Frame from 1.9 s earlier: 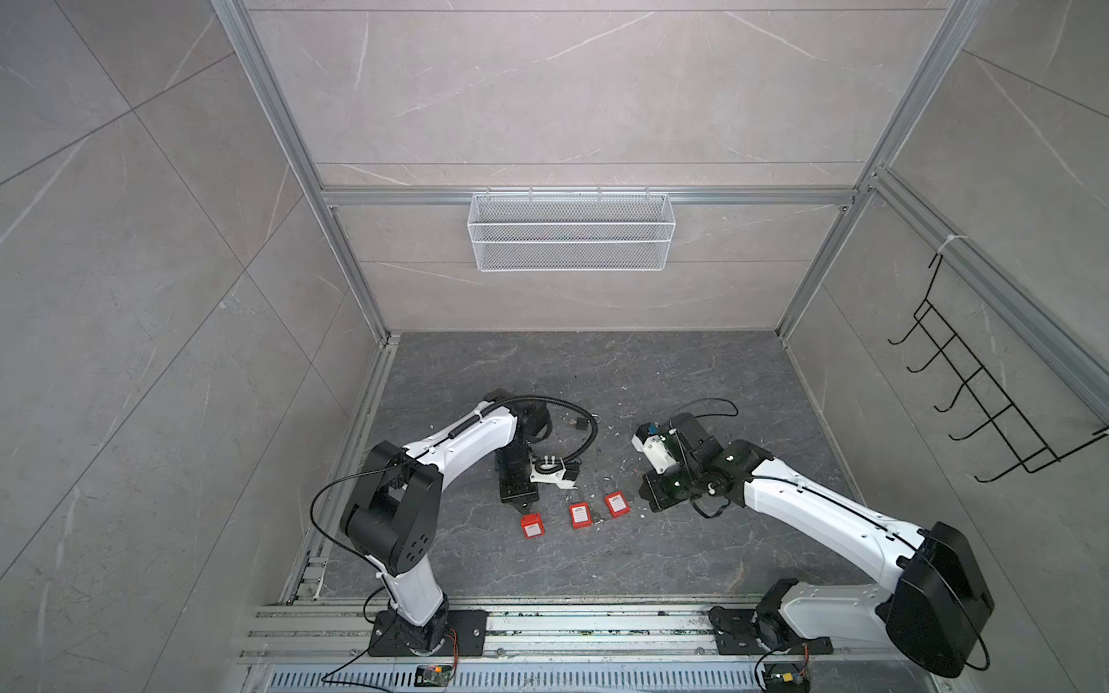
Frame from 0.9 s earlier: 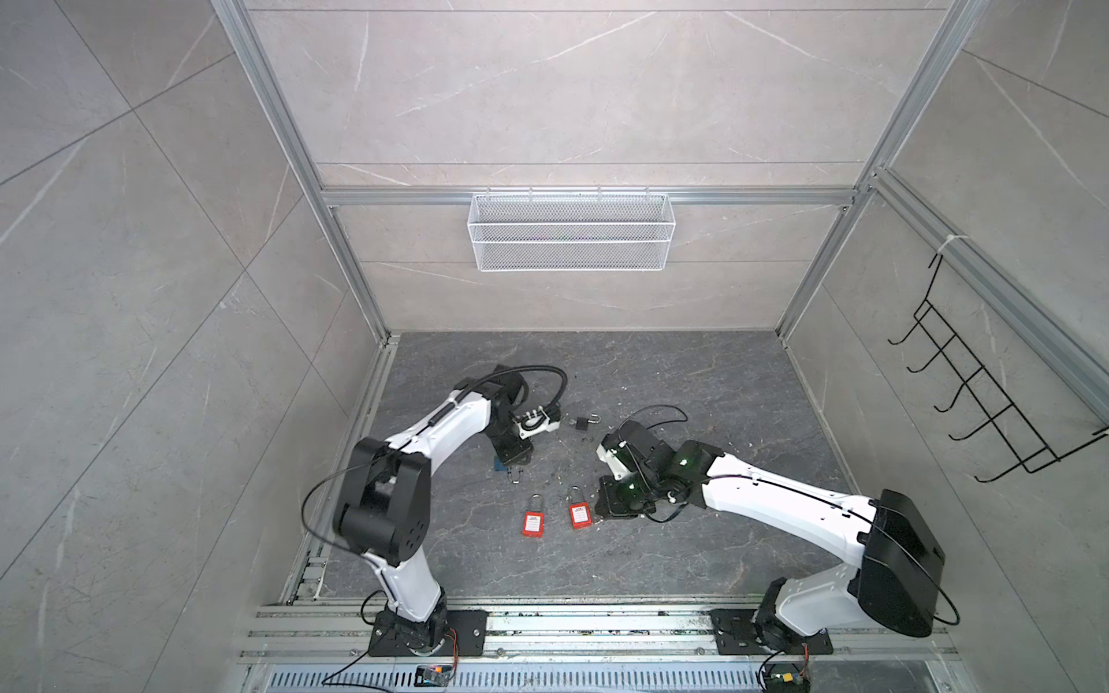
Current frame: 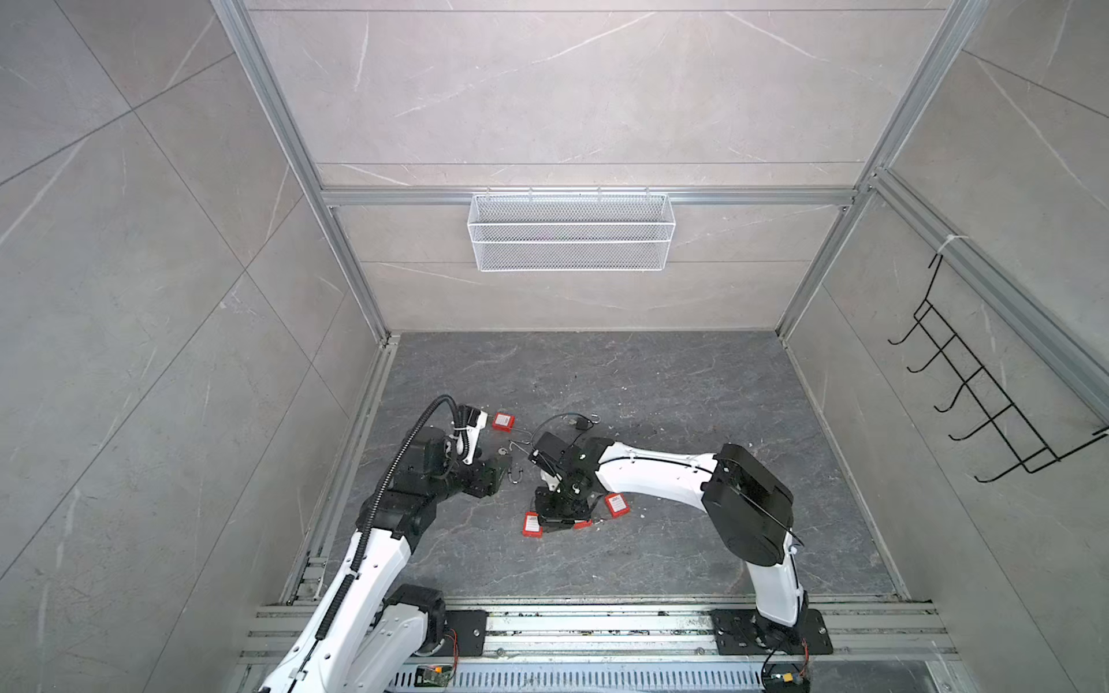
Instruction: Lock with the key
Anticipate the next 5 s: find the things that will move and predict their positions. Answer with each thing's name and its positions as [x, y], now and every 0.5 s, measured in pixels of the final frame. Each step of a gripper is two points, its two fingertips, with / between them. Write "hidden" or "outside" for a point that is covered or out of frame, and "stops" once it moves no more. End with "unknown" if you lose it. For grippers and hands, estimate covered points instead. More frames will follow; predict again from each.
robot's left gripper: [482, 451]/[510, 459] [480, 453]/[513, 462] [488, 438]/[519, 449] [493, 416]/[523, 424] [491, 414]/[522, 422] [490, 420]/[521, 429] [490, 422]/[521, 432] [491, 425]/[521, 435] stops
robot's right gripper: [545, 529]/[546, 529] [543, 525]/[560, 524] [574, 444]/[598, 437] [570, 400]/[595, 411] [571, 410]/[582, 432] [574, 414]/[581, 436] [581, 415]/[587, 436] [579, 419]/[586, 437] [581, 429]/[592, 441] [585, 430]/[604, 436] [587, 431]/[603, 436]

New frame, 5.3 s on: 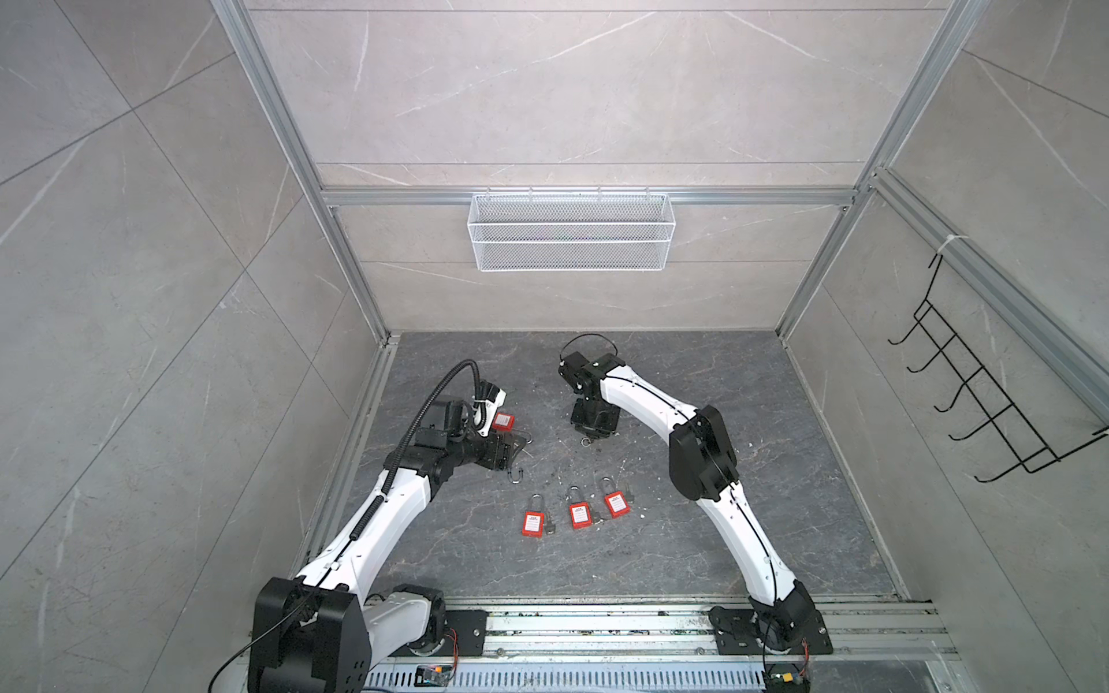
black padlock: hidden hidden hidden hidden hidden [594, 442] [593, 444] [592, 441] [586, 434] stops
robot's left gripper: [496, 432]/[524, 442] [498, 431]/[525, 440] [498, 431]/[525, 440] [498, 429]/[525, 439] [499, 429]/[525, 439] [499, 429]/[525, 439] [499, 430]/[526, 440] [500, 431]/[526, 440] [509, 419]/[532, 433] [543, 410]/[557, 427] [555, 414]/[565, 424]

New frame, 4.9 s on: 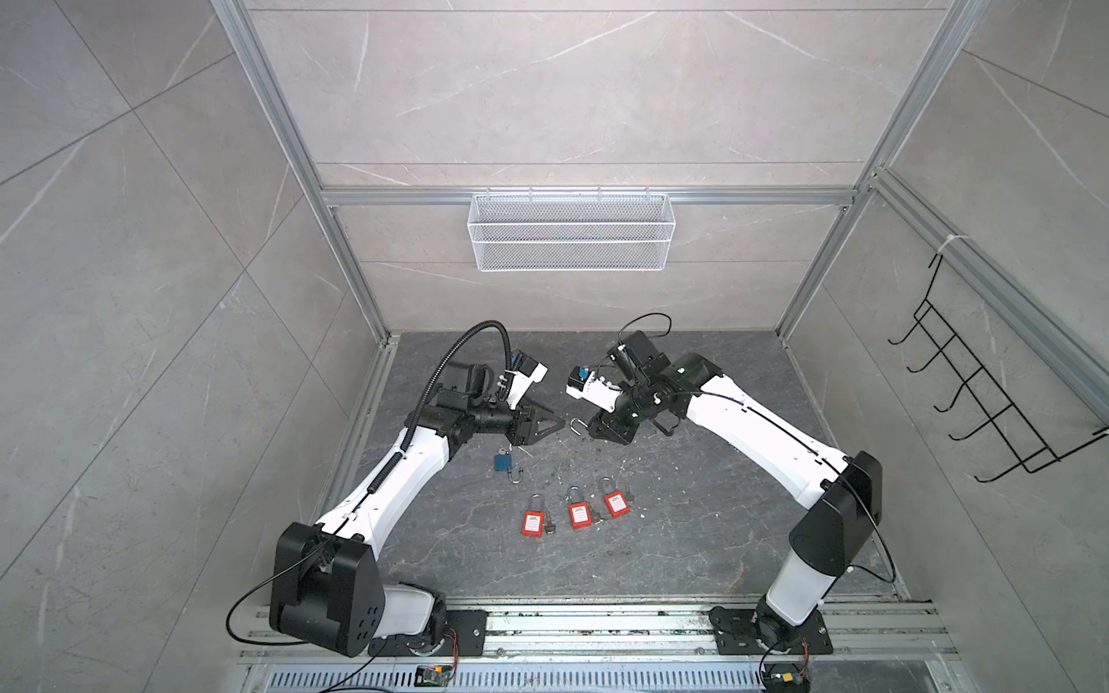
robot's left gripper: [553, 414]/[563, 424] [567, 423]/[574, 430] [572, 425]/[575, 428] [575, 427]/[576, 428] [576, 422]/[577, 423] [581, 423]/[581, 424] [586, 426]/[586, 428] [585, 428]/[586, 429] [587, 432]/[587, 434] [580, 429]/[581, 444] [588, 439]/[588, 449]
robot's right gripper: [593, 434]/[598, 423] [589, 431]/[595, 418] [588, 434]/[593, 420] [587, 435]/[593, 416] [602, 429]/[611, 403] [600, 444]/[604, 424] [597, 442]/[600, 428] [594, 449]/[595, 435] [597, 448]/[597, 441] [601, 457]/[601, 451] [603, 464]/[604, 458]

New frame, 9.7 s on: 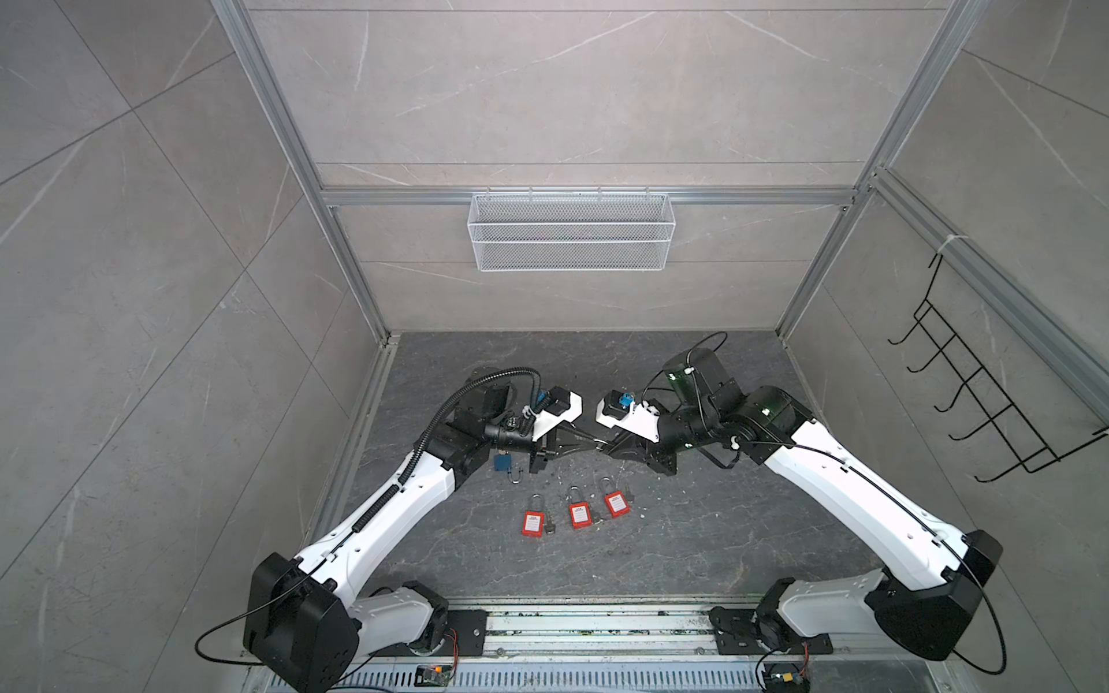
robot's right gripper: [610, 454]/[611, 448] [613, 454]/[614, 448] [613, 463]/[613, 456] [631, 456]/[633, 439] [627, 464]/[628, 456] [623, 468]/[623, 465] [624, 472]/[624, 471] [646, 476]/[646, 475] [654, 464]/[654, 463] [643, 461]/[643, 460] [635, 472]/[636, 472]

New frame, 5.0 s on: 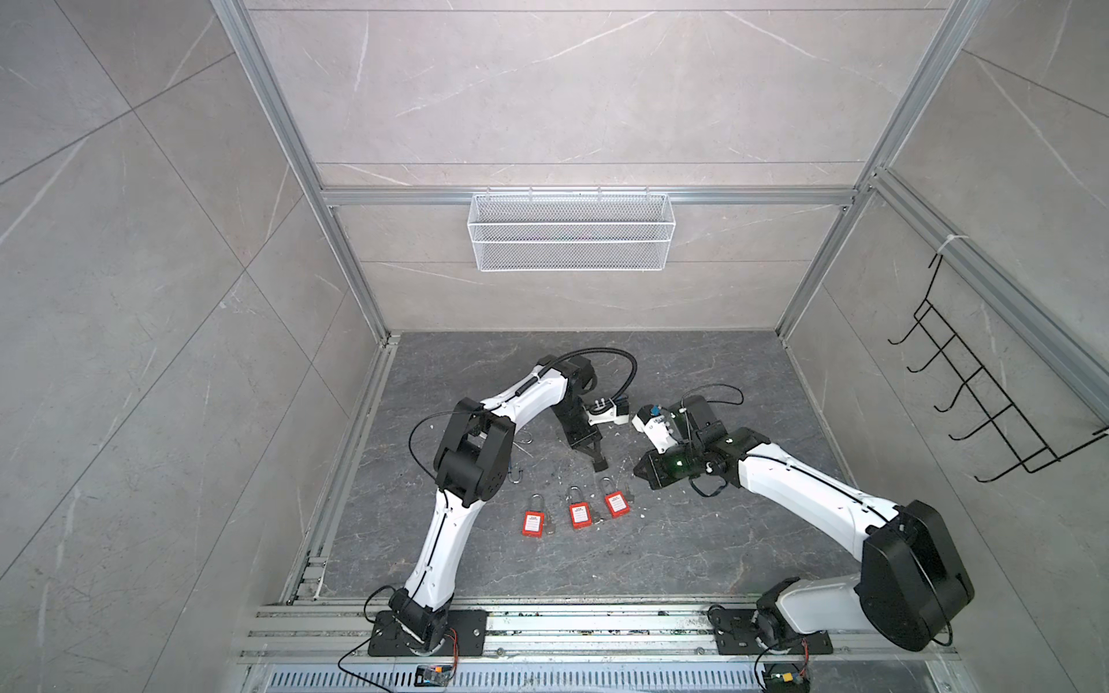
blue padlock: hidden hidden [502, 461] [502, 461] hidden hidden hidden hidden hidden [525, 454] [525, 454]
robot's left gripper: [598, 456]/[598, 456] [595, 445]/[599, 453] [580, 405]/[588, 414] [526, 406]/[552, 420] [482, 418]/[527, 429] [460, 462]/[505, 460] [475, 480]/[516, 471] [502, 473]/[541, 462] [539, 466]/[576, 455] [559, 448]/[596, 441] [514, 431]/[552, 427]
robot's right gripper: [635, 472]/[636, 472] [631, 476]/[631, 476] [628, 468]/[628, 468] [625, 459]/[625, 459] [615, 460]/[625, 457] [610, 440]/[627, 438] [597, 459]/[617, 458] stops

